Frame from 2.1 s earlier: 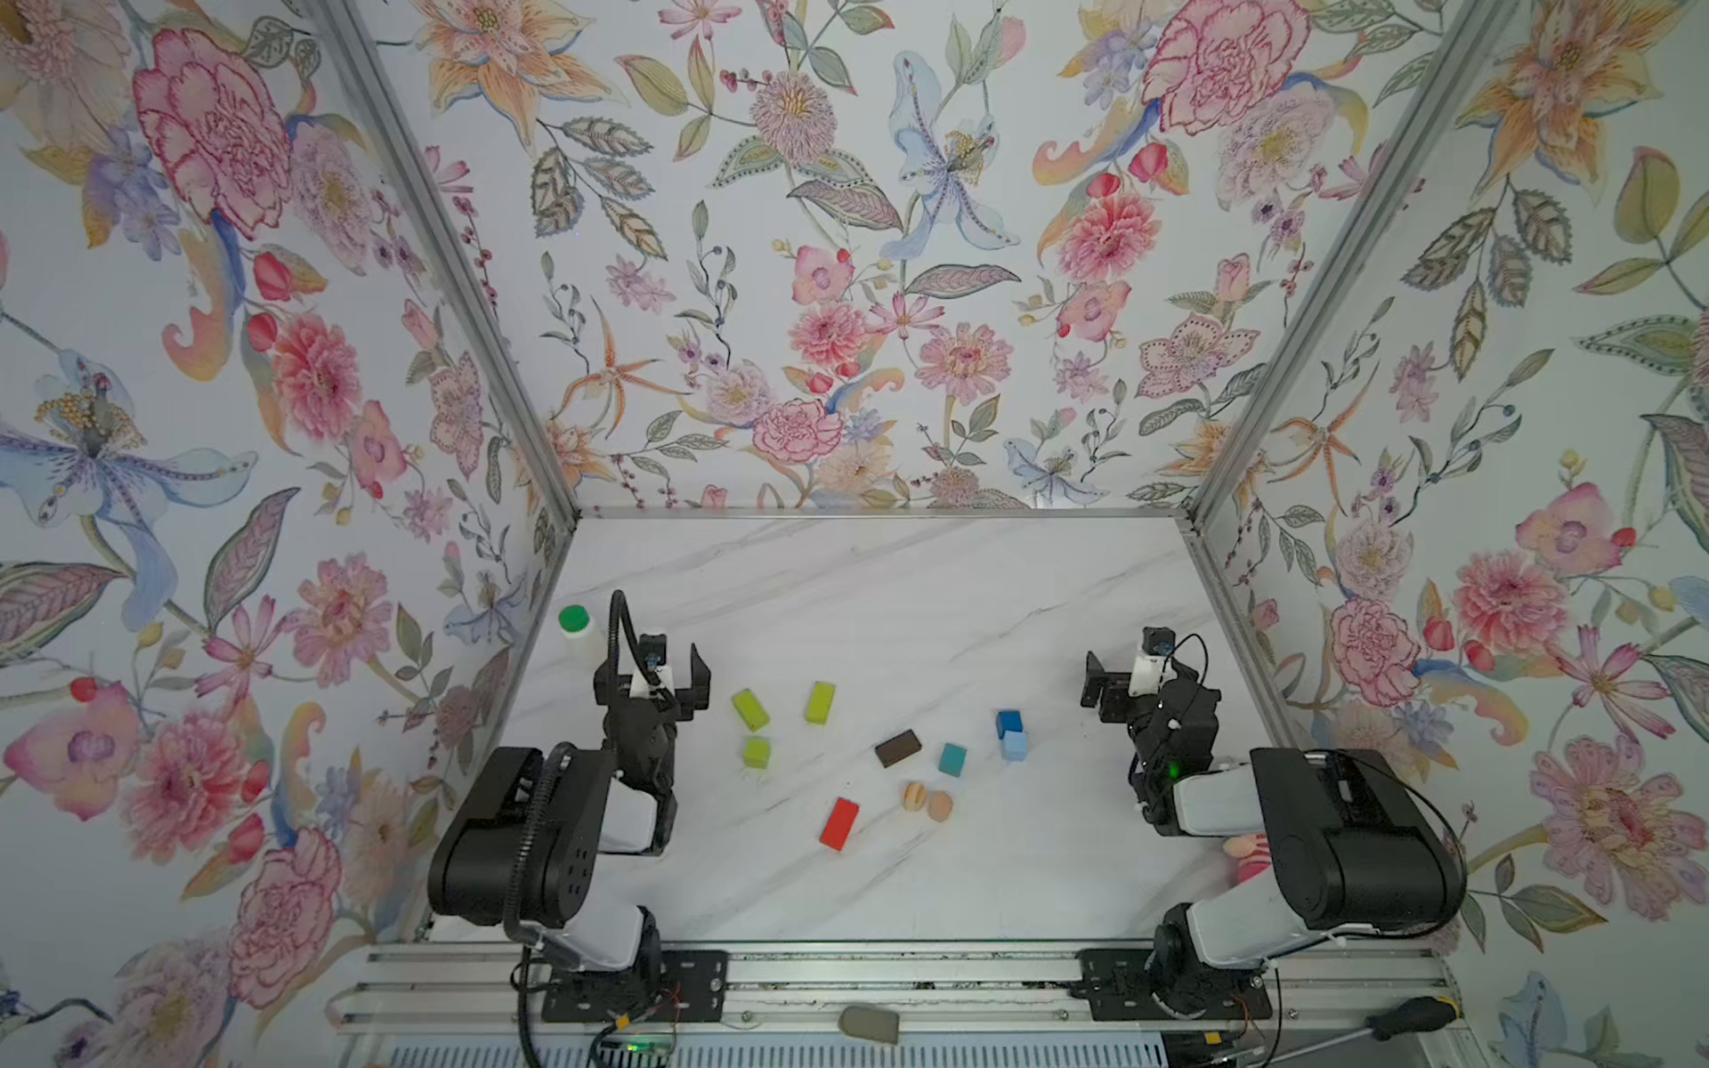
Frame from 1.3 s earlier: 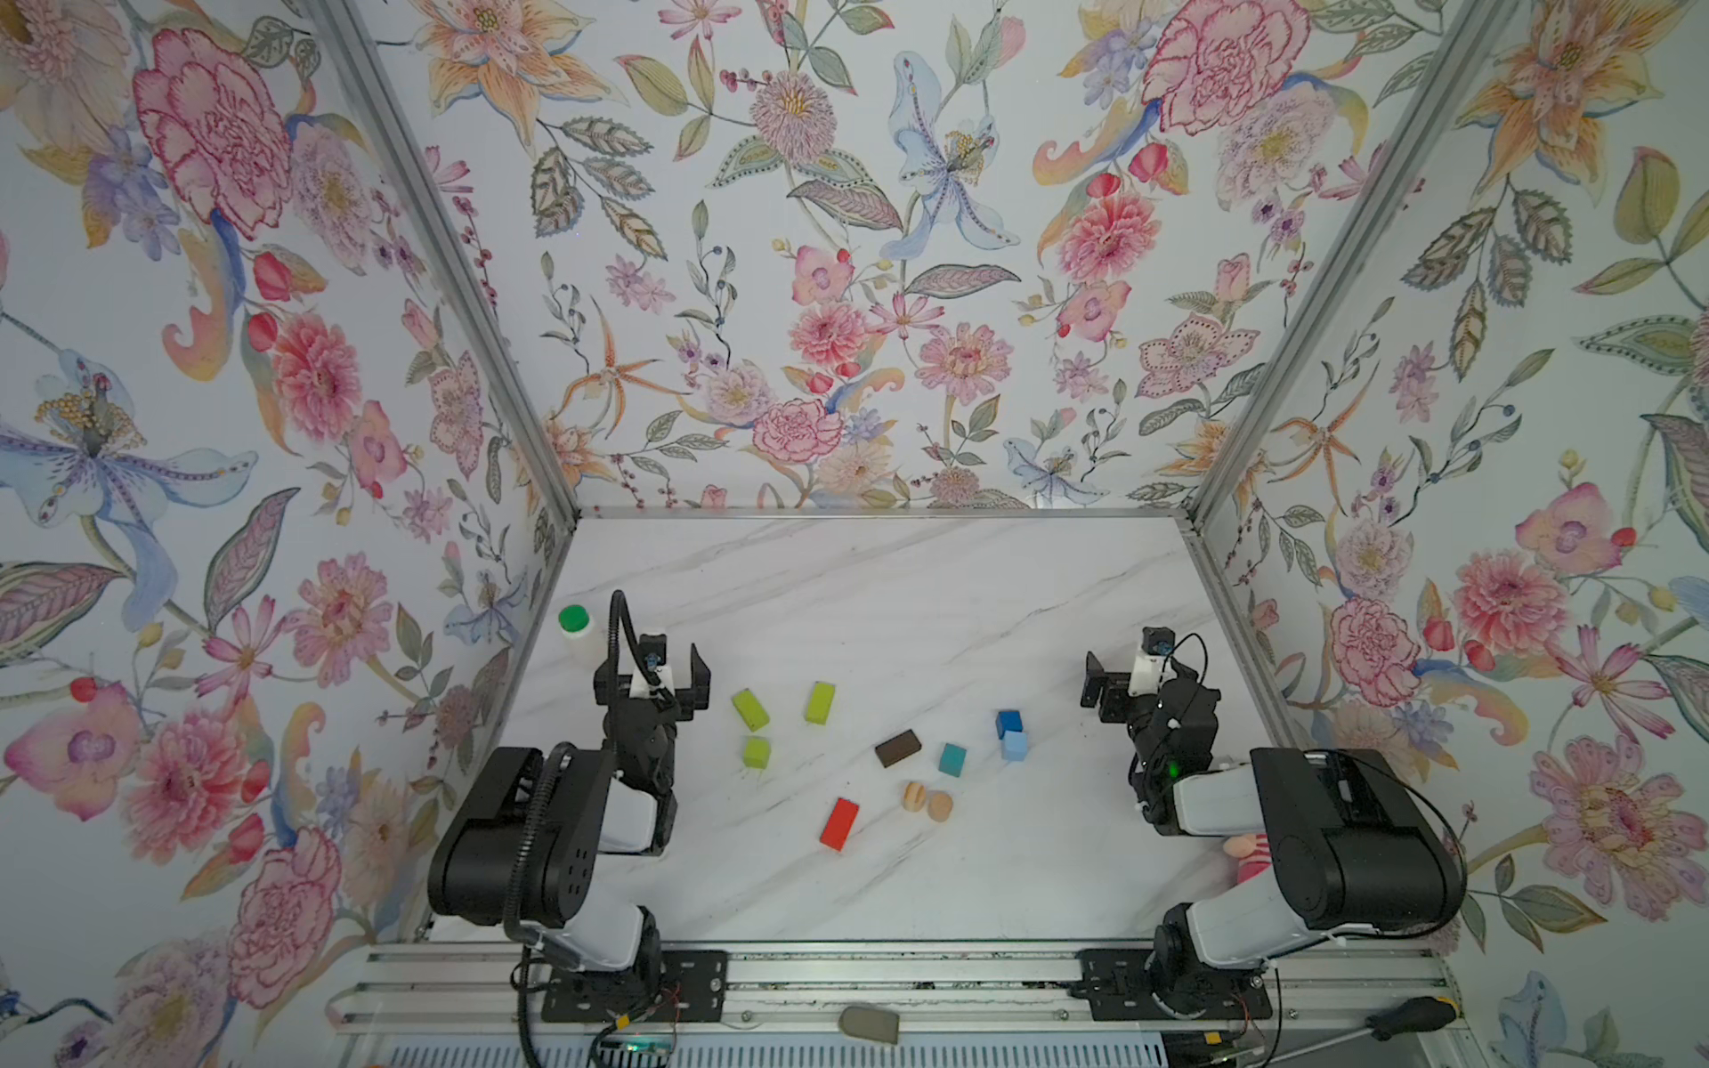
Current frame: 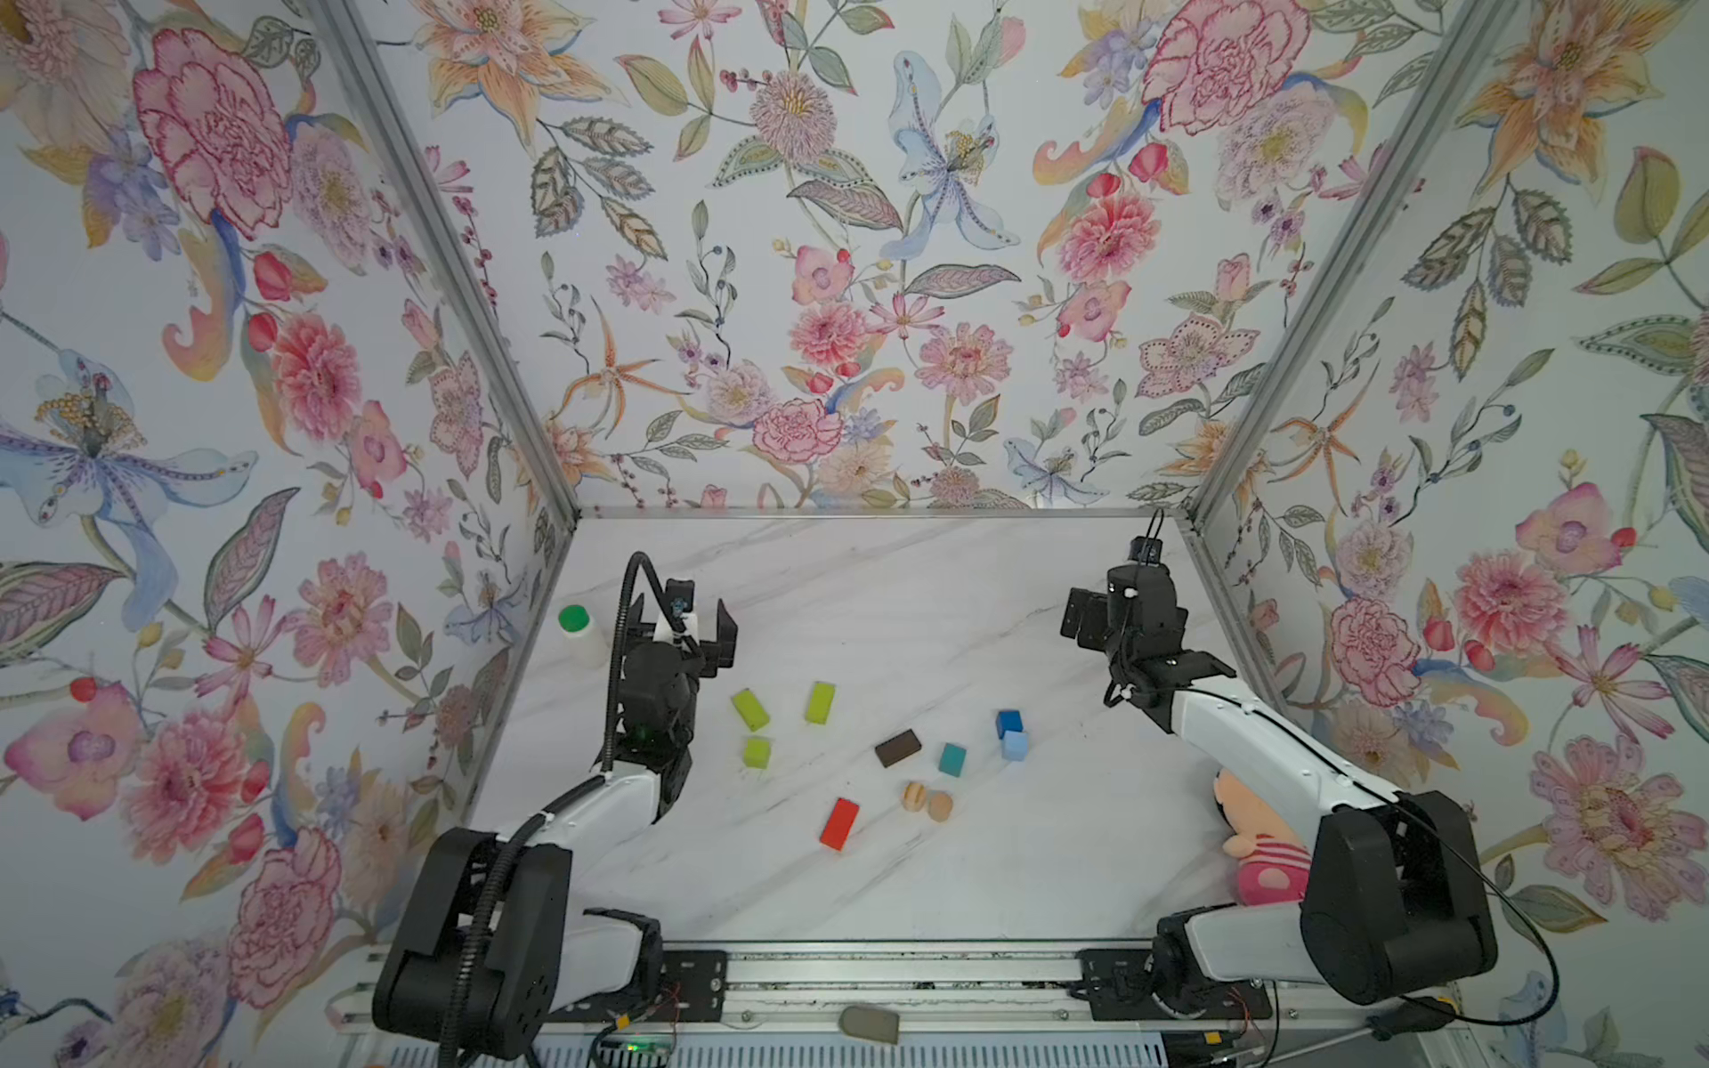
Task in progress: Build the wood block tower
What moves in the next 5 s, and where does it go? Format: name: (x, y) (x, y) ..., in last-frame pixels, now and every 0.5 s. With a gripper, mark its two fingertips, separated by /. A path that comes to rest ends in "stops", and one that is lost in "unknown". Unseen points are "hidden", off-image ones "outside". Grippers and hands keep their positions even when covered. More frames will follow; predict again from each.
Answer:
robot's left gripper: (648, 597)/(721, 603) (766, 625)/(835, 650) (791, 673)/(860, 704) (791, 679)/(859, 711) (790, 682)/(857, 714) (778, 685)/(846, 714) (747, 688)/(816, 707) (724, 698)/(793, 707) (773, 675)/(825, 684) (801, 692)/(839, 702) (807, 695)/(840, 704)
robot's right gripper: (1082, 599)/(1152, 613) (1040, 651)/(1101, 664) (999, 688)/(1050, 693) (990, 700)/(1034, 703) (979, 697)/(1025, 698) (977, 697)/(1030, 698) (976, 697)/(1034, 697) (970, 682)/(1035, 679) (969, 671)/(1034, 669) (981, 673)/(1045, 673) (983, 677)/(1047, 677)

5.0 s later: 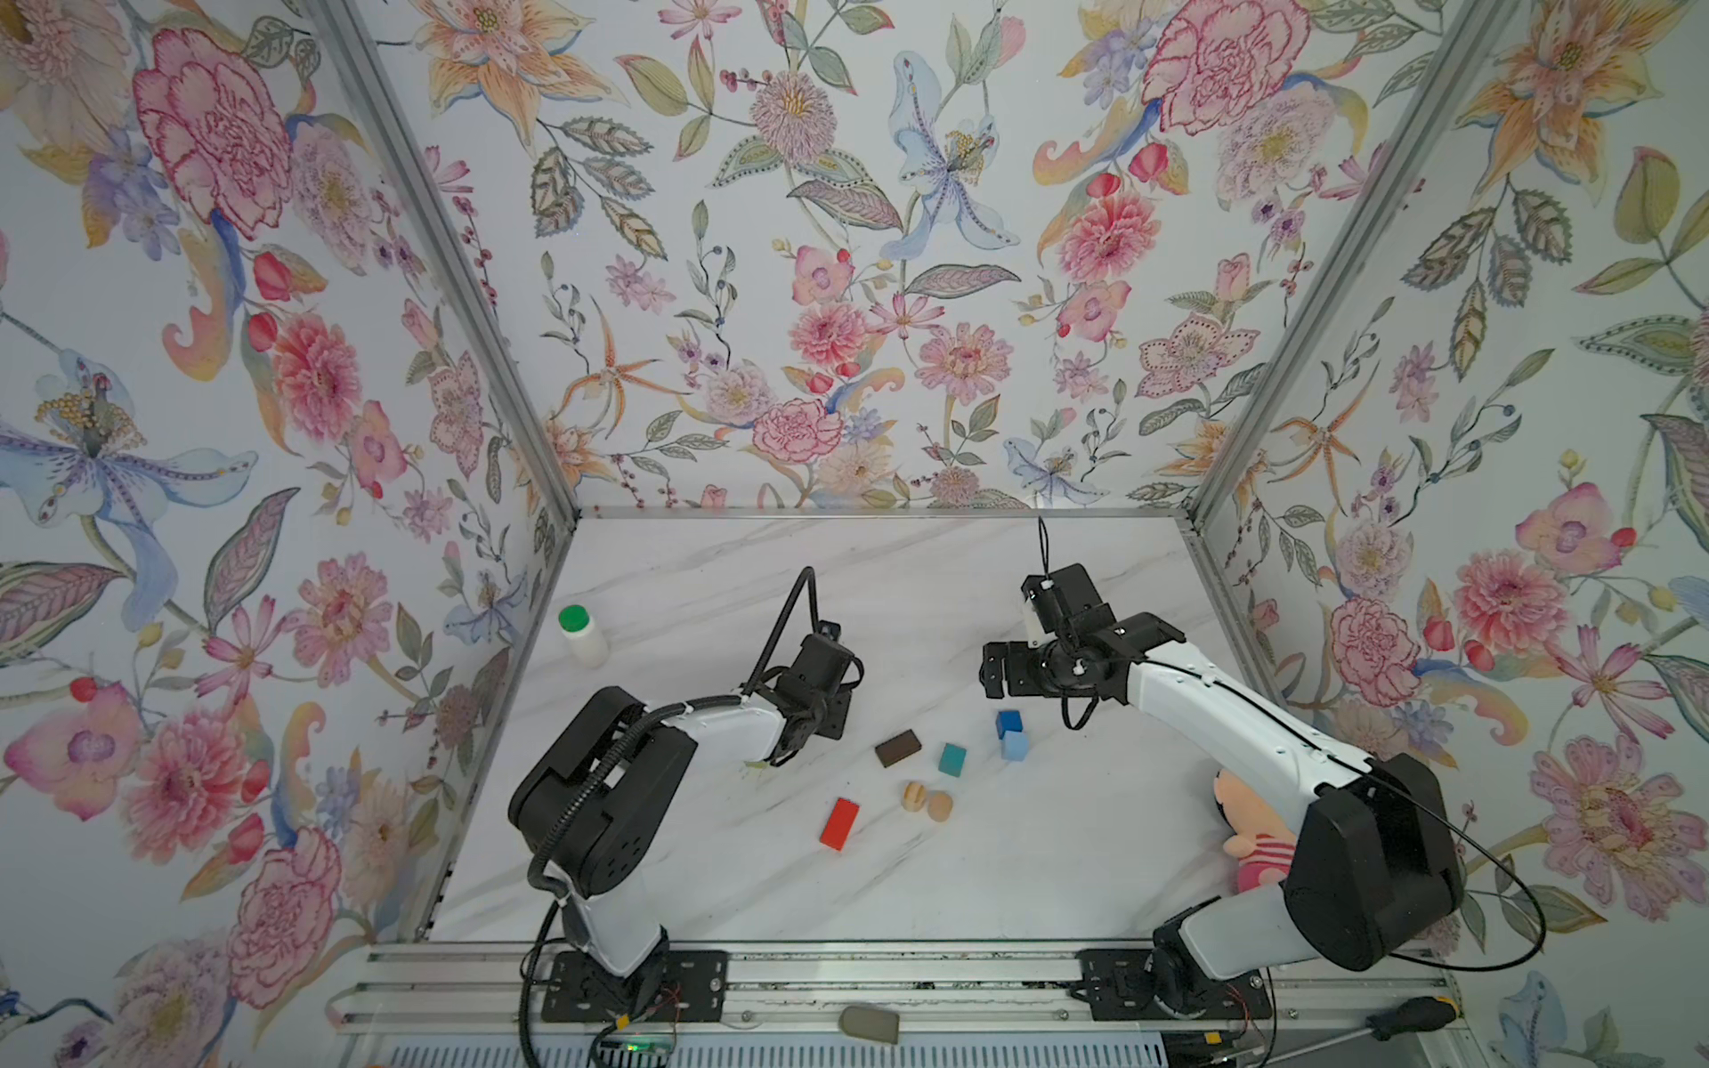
robot's left gripper: (807, 695)/(840, 704) (817, 689)/(843, 696) (817, 697)/(835, 702) (823, 665)/(841, 668) (831, 653)/(850, 653) (824, 649)/(859, 648) (774, 663)/(836, 666) (734, 685)/(803, 691) (726, 719)/(795, 726) stops
robot's right gripper: (983, 677)/(1047, 677) (987, 674)/(1052, 675) (986, 674)/(1050, 676) (984, 677)/(1048, 678) (984, 677)/(1048, 678) (987, 672)/(1051, 674) (960, 688)/(1025, 687) (919, 721)/(984, 712) (889, 757)/(954, 742) (870, 754)/(933, 736) (869, 753)/(925, 735)

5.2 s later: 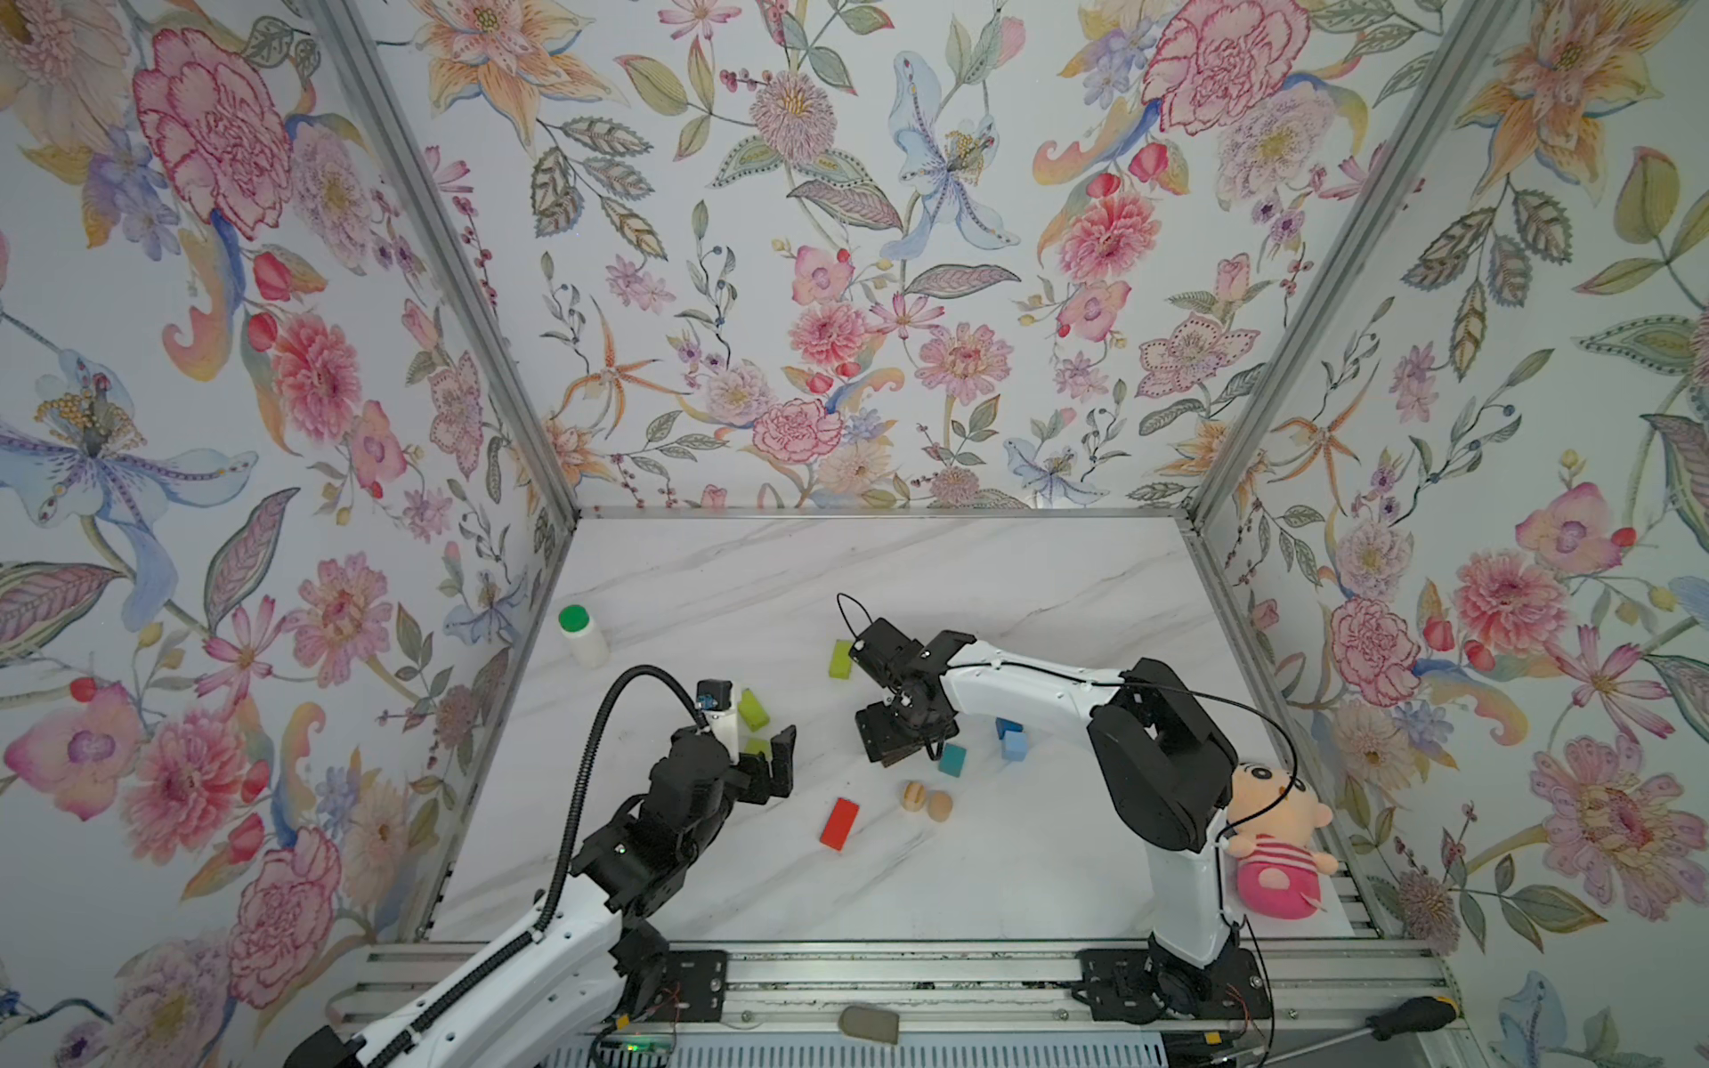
dark brown rectangular block: (897, 748) (900, 748) (903, 748) (907, 739) (929, 696) (927, 682) (910, 687) (893, 693) (886, 687) (881, 678) (877, 669)
robot's right gripper: (871, 749)/(922, 733) (876, 741)/(919, 730) (872, 748)/(920, 734) (882, 743)/(921, 733) (907, 678)/(946, 679) (901, 671)/(950, 676) (863, 706)/(914, 706) (867, 707)/(917, 706) (873, 694)/(909, 694) (875, 689)/(897, 689) (868, 667)/(885, 668)

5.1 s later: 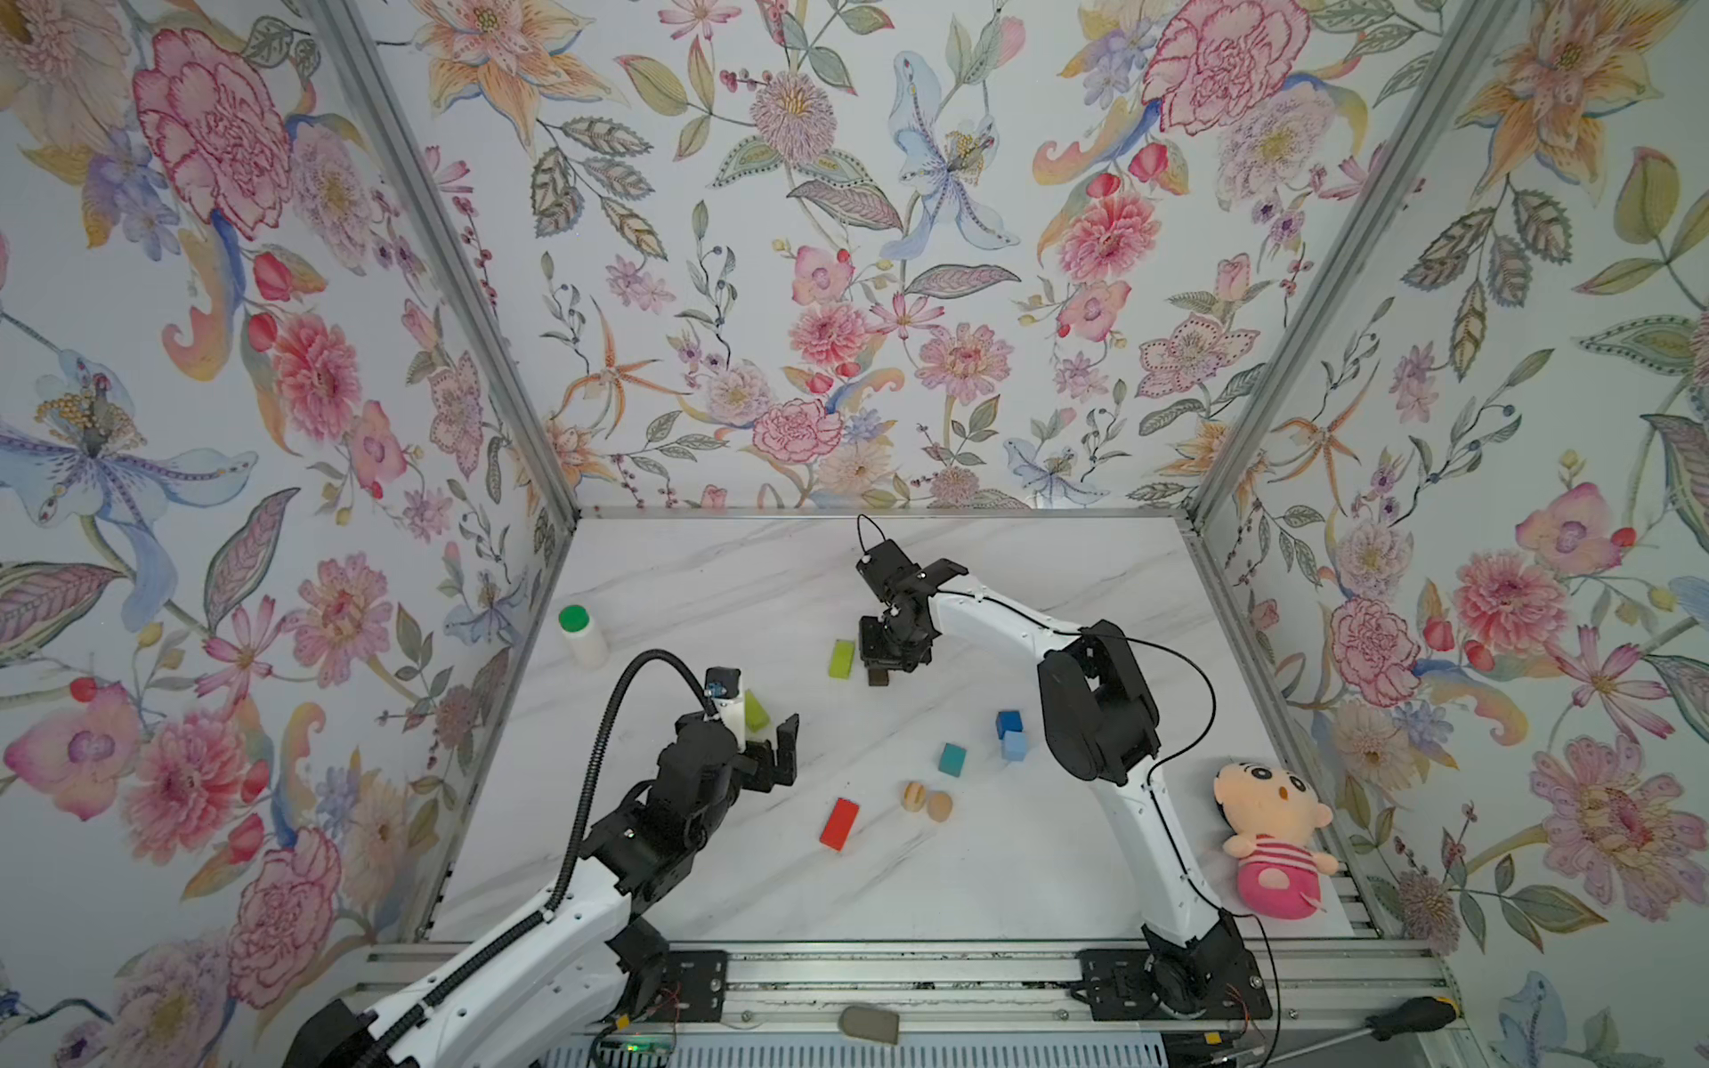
lime green rectangular block: (841, 657) (841, 657) (841, 657) (842, 657) (848, 660) (861, 663) (897, 665) stops
dark brown rectangular block: (876, 667) (873, 665) (870, 662) (868, 660) (871, 661) (882, 663) (919, 665) stops
robot's right gripper: (867, 664)/(884, 665) (857, 657)/(880, 660) (842, 652)/(890, 658) (820, 651)/(874, 656) (833, 658)/(874, 660) (854, 662)/(890, 662) (889, 664)/(927, 664) (887, 663)/(944, 659) (915, 687)/(977, 682) (924, 698)/(986, 695) (935, 691)/(995, 692)

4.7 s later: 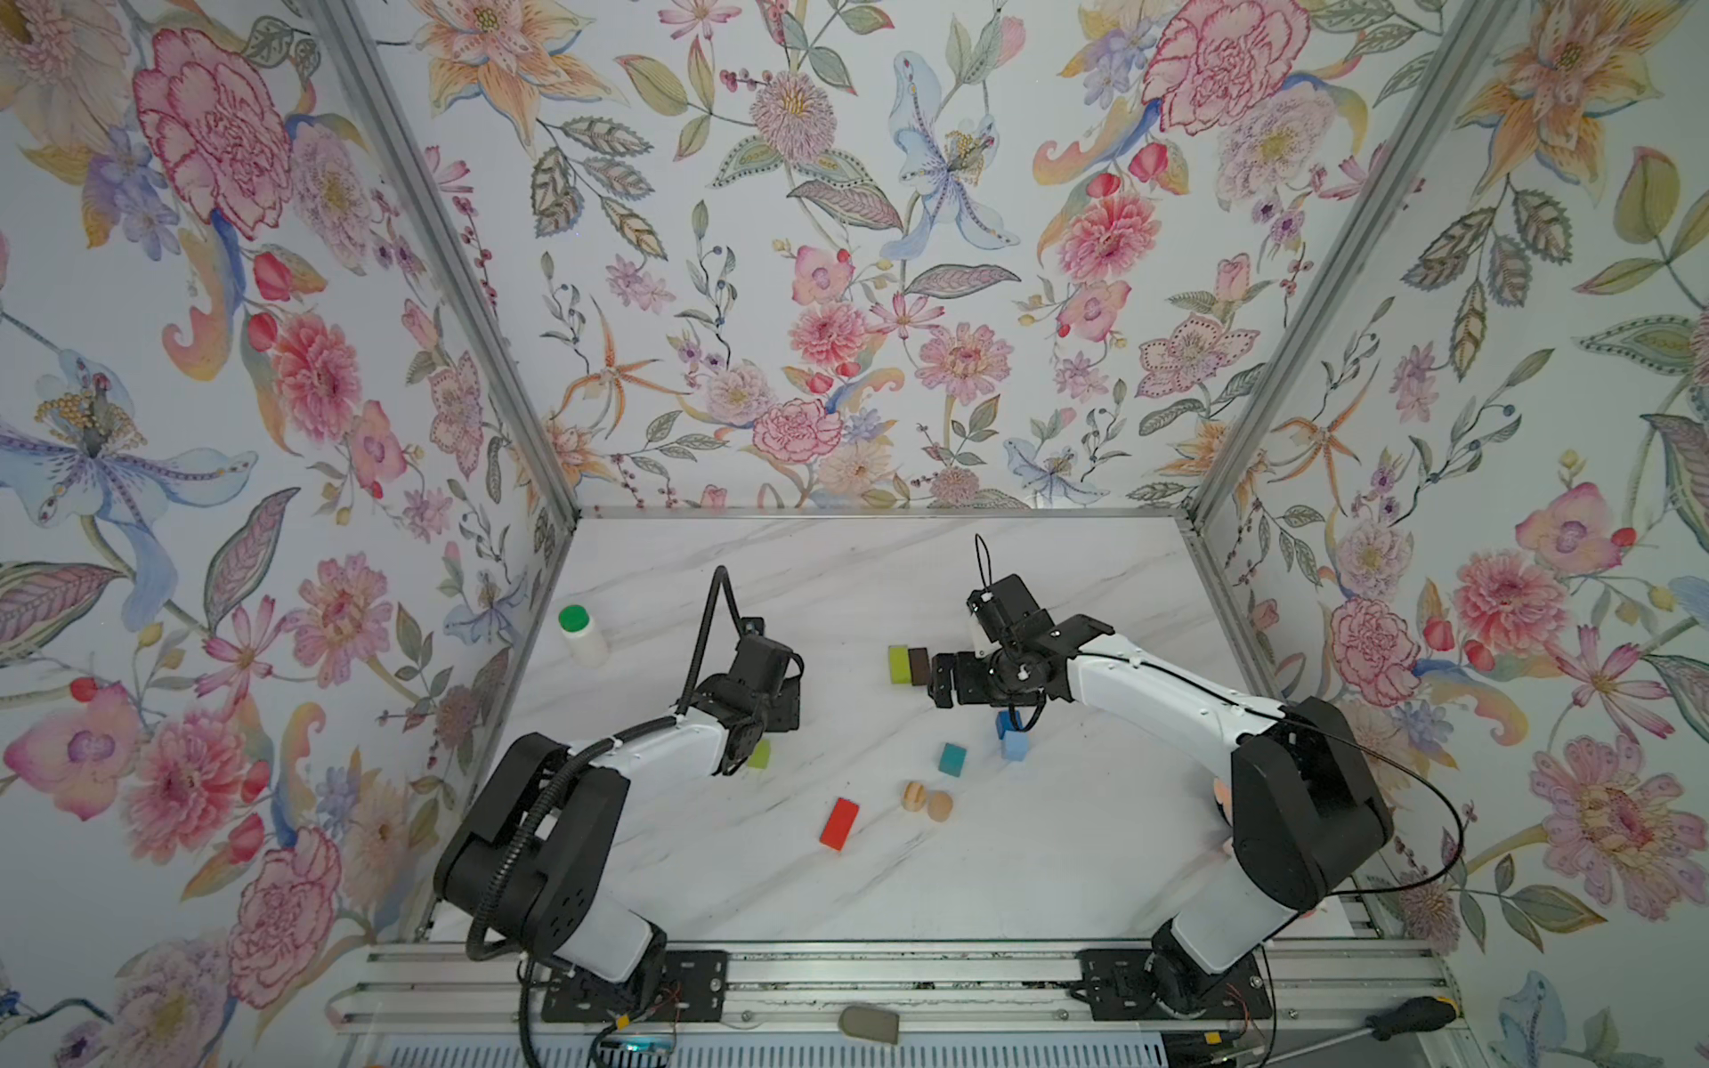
robot's left gripper: (733, 693)/(786, 694) (734, 699)/(781, 699) (748, 708)/(774, 707) (797, 701)/(818, 702) (811, 702)/(847, 706) (762, 714)/(813, 715) (723, 738)/(790, 734) stops
robot's right gripper: (930, 691)/(991, 691) (936, 688)/(996, 690) (938, 692)/(998, 694) (951, 694)/(1010, 698) (957, 693)/(1017, 697) (898, 678)/(958, 671) (818, 688)/(865, 673) (811, 678)/(852, 663) (816, 685)/(856, 668) (835, 693)/(877, 675) (823, 680)/(873, 657)

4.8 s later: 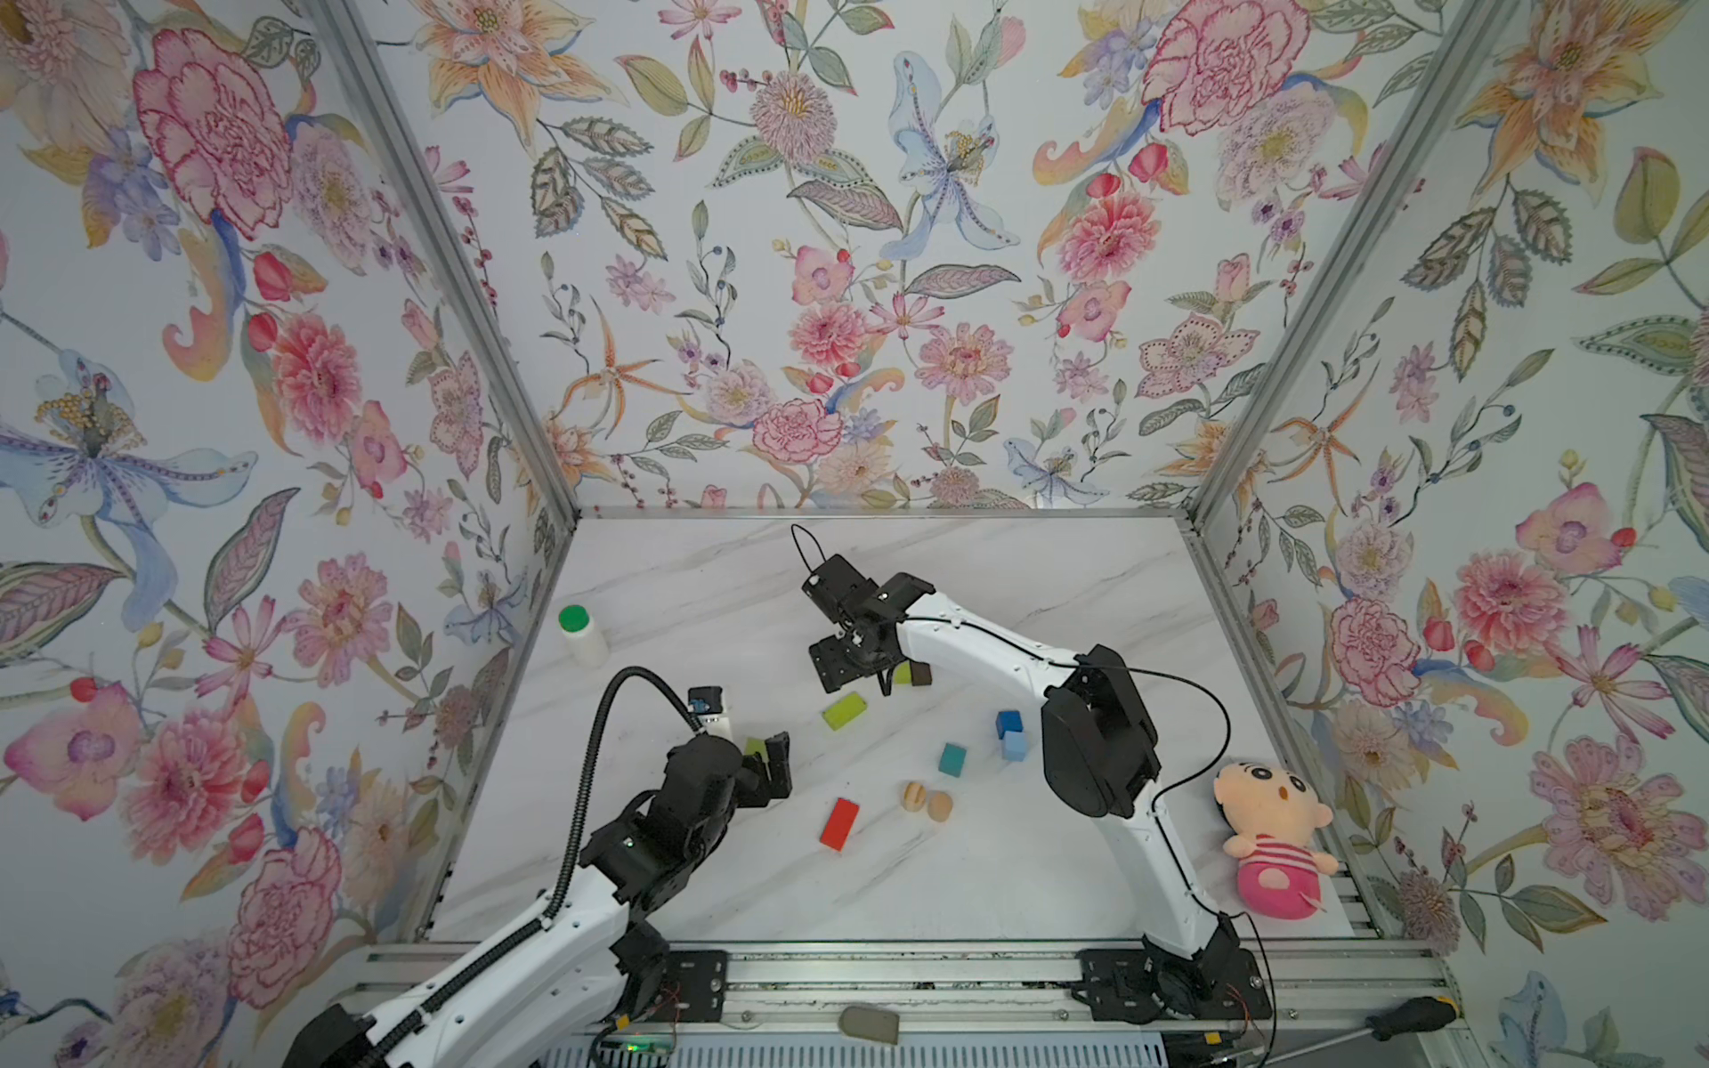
lime green rectangular block: (844, 710) (844, 710) hidden hidden hidden hidden hidden hidden (854, 701) (868, 684) (879, 670)
robot's right gripper: (827, 674)/(876, 654) (823, 702)/(872, 678) (819, 715)/(867, 690) (821, 727)/(866, 702) (823, 726)/(865, 702) (828, 720)/(860, 702) (827, 709)/(860, 692) (825, 703)/(861, 684) (828, 712)/(865, 692) (833, 708)/(865, 690) (869, 656)/(904, 646)

